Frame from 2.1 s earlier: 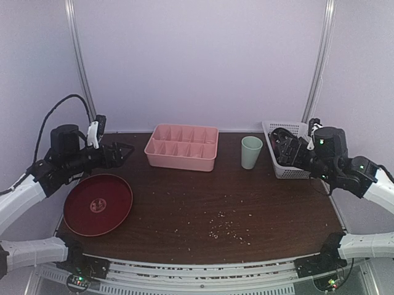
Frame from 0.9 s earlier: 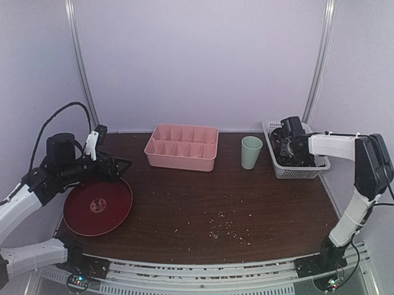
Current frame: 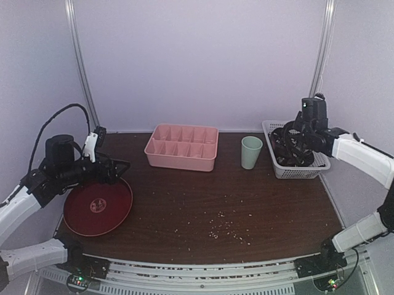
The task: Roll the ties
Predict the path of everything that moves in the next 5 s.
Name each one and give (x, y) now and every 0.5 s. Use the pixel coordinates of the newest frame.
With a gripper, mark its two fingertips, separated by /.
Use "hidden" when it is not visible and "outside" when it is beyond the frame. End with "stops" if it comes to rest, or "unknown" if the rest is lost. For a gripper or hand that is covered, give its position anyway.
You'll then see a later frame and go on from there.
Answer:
brown patterned tie: (292, 144) (300, 126) (256, 130) (211, 135) (222, 201) (237, 211) stops
left gripper: (130, 163)/(129, 166) (127, 160)/(126, 162) (126, 153)/(124, 156) (124, 146)/(123, 150) (142, 173)/(141, 176) (170, 214)/(166, 219) (175, 232)/(166, 242) (169, 241)/(159, 250) (166, 240)/(156, 250) (167, 240)/(157, 251) (169, 242)/(160, 251)
right gripper: (292, 128)/(295, 132) (303, 82)/(303, 88) (273, 76)/(274, 81) (243, 70)/(245, 75) (258, 157)/(262, 161) (272, 185)/(282, 187) (257, 208)/(265, 213) (223, 219)/(227, 228) (225, 224)/(229, 235) (235, 227)/(239, 238) (237, 228)/(240, 240)

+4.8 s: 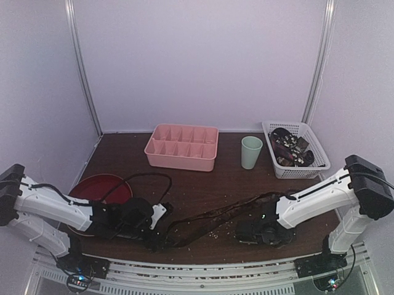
brown patterned tie: (237, 211) (237, 211) (237, 211) (236, 205) (234, 208) (234, 211) (236, 214) (237, 214) (243, 207) (238, 215) (234, 220)
left gripper: (167, 240)/(157, 251) (171, 243)/(163, 251) (174, 245)/(167, 251) (158, 221)/(154, 227) (142, 212)/(139, 217) (144, 214)/(141, 219) (147, 218)/(145, 223) (147, 223)/(144, 229) (150, 215)/(148, 220) (150, 222)/(147, 227) (148, 221)/(146, 226)
right gripper: (236, 228)/(239, 240) (237, 229)/(240, 241) (232, 236)/(234, 246) (247, 218)/(248, 230) (287, 202)/(288, 211) (297, 199)/(299, 209) (303, 197)/(306, 209) (308, 195)/(311, 206) (318, 189)/(317, 202) (313, 197)/(315, 209) (309, 200)/(316, 209)

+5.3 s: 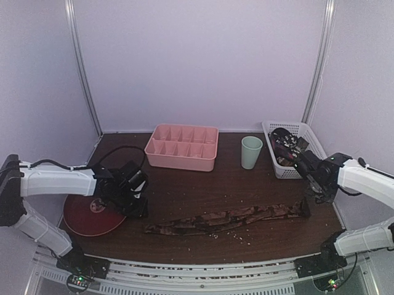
brown patterned tie: (233, 219) (233, 219) (233, 219) (234, 218) (239, 217) stops
left gripper: (148, 212)/(146, 217) (162, 211)/(159, 215) (162, 215)/(159, 219) (162, 209)/(160, 213) (165, 208)/(163, 211) (163, 214)/(160, 218) (162, 220)/(158, 226) (161, 224)/(157, 232) (159, 227)/(155, 235) stops
right gripper: (310, 195)/(319, 202) (293, 198)/(304, 204) (292, 208)/(305, 214) (304, 205)/(314, 213) (315, 205)/(325, 211) (308, 197)/(317, 204) (299, 188)/(308, 196) (236, 205)/(241, 214) (194, 219)/(199, 228) (192, 221)/(197, 230) (194, 218)/(198, 226)

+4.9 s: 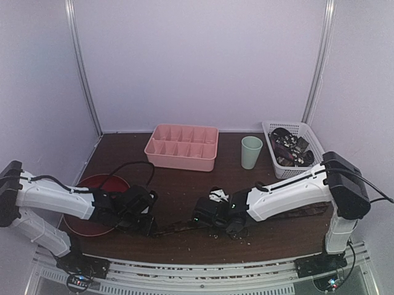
left gripper: (157, 229)/(154, 235) (156, 228)/(154, 234) (157, 220)/(154, 226) (158, 226)/(156, 232) (158, 230)/(156, 235) (154, 223)/(153, 228) (154, 224)/(152, 229) (155, 227)/(153, 233) (154, 223)/(151, 229) (152, 217)/(150, 223) (152, 214)/(149, 219)
right gripper: (192, 221)/(196, 228) (197, 213)/(202, 222) (204, 217)/(209, 226) (215, 215)/(220, 225) (230, 214)/(233, 224) (236, 215)/(239, 225) (238, 216)/(241, 225) (239, 216)/(242, 226) (244, 215)/(247, 225) (250, 213)/(252, 222) (259, 212)/(261, 222)

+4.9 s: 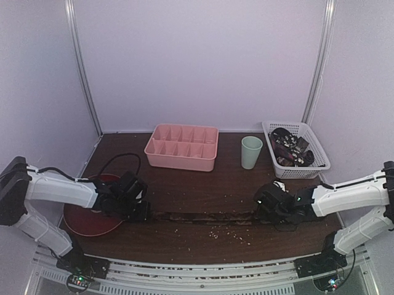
left gripper: (151, 214)/(149, 219) (152, 214)/(150, 219) (154, 206)/(151, 212) (159, 214)/(156, 219) (155, 209)/(153, 214) (155, 206)/(152, 211) (156, 209)/(153, 214) stops
right gripper: (255, 213)/(257, 222) (268, 211)/(270, 221) (259, 208)/(262, 216) (263, 212)/(265, 222) (257, 209)/(260, 219) (222, 203)/(225, 211) (176, 204)/(178, 210) (165, 212)/(167, 218) stops

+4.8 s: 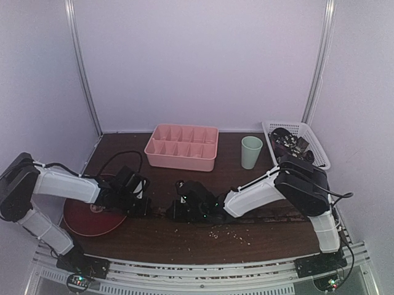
left gripper: (153, 209)/(151, 214) (160, 208)/(158, 213) (166, 208)/(164, 212) (167, 207)/(165, 211) (168, 208)/(166, 212) (171, 208)/(169, 213) (172, 209)/(170, 214) (174, 211)/(171, 216) (173, 211)/(171, 216) (173, 211)/(170, 216) (175, 208)/(174, 213)
right gripper: (166, 212)/(168, 218) (167, 211)/(169, 217) (169, 211)/(171, 216) (175, 207)/(177, 213) (175, 205)/(177, 212) (172, 205)/(174, 212) (177, 209)/(179, 215) (181, 211)/(183, 218) stops

